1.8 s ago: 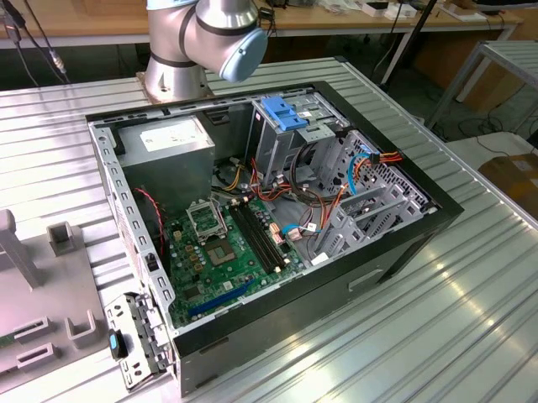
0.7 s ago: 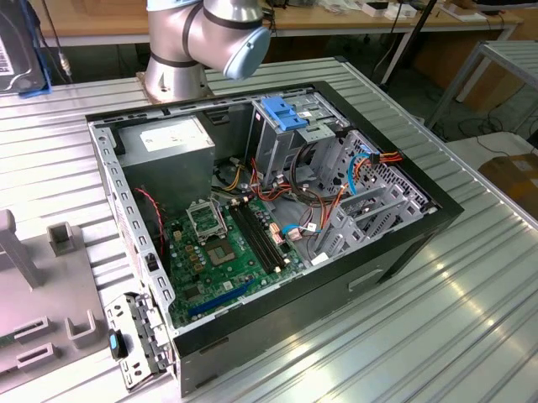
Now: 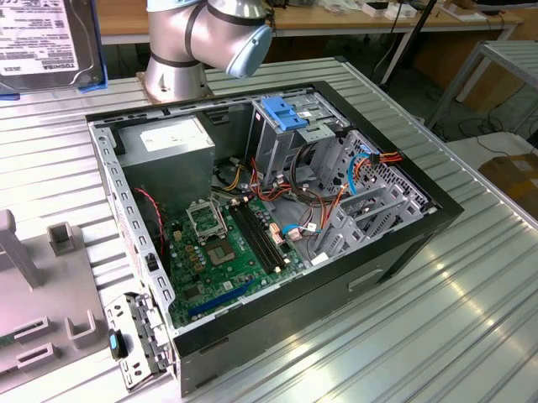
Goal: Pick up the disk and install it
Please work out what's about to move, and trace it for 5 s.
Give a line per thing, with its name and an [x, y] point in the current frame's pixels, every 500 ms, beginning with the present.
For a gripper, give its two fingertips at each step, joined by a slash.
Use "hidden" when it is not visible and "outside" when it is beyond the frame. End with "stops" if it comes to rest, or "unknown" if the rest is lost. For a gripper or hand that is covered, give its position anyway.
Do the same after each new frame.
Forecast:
hard disk in blue caddy: [38, 27] [59, 25] [88, 23] [123, 22] [160, 21] [198, 21] [220, 20] [221, 20] [221, 20] [225, 25] [231, 34]

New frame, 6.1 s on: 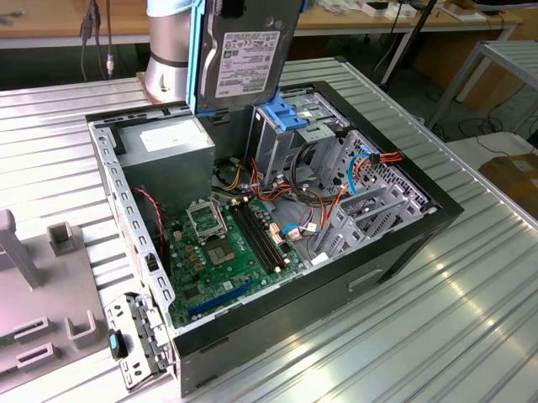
hard disk in blue caddy: [245, 52] [271, 56] [297, 60] [309, 68] [317, 77] [325, 87] [333, 97] [341, 107] [353, 108] [365, 113] [375, 120]
gripper: outside/[230, 14] [239, 9]/[252, 25] [276, 14]/[290, 29] [292, 26]/[306, 41] [299, 35]/[314, 51] [310, 48]/[325, 65] [320, 58]/[336, 76] [325, 67]/[341, 85] [341, 71]/[357, 89] [354, 75]/[370, 92] [365, 84]/[381, 101]

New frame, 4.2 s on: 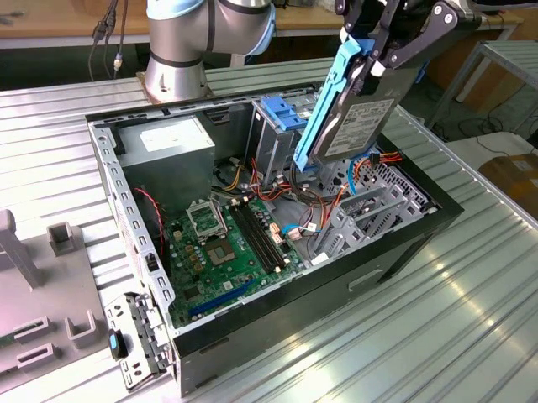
hard disk in blue caddy: [358, 109] [369, 116] [378, 122] [387, 128] [394, 131] [401, 133] [405, 136] [407, 138] [406, 142] [405, 145] [406, 147]
gripper: [347, 72]/[363, 90] [359, 79]/[375, 96] [367, 86]/[384, 104] [378, 94]/[394, 112] [387, 98]/[403, 115] [397, 101]/[414, 119] [404, 104]/[420, 121] [404, 104]/[420, 122] [403, 107]/[419, 124] [404, 113]/[419, 130] [403, 116]/[419, 132]

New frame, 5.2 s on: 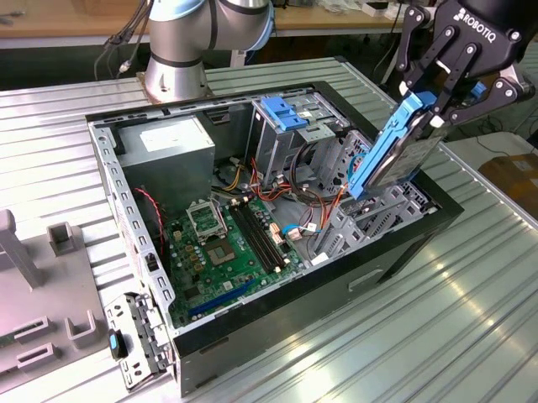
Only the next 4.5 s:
hard disk in blue caddy: [406, 148] [402, 156] [399, 163] [397, 168] [395, 171] [393, 175] [389, 180] [386, 186] stops
gripper: [402, 118]/[418, 134] [399, 125]/[414, 142] [398, 131]/[413, 147] [395, 137]/[410, 153] [393, 139]/[408, 156] [390, 145]/[404, 161] [386, 152]/[400, 168] [382, 160]/[395, 176] [381, 161]/[394, 177] [378, 165]/[391, 181]

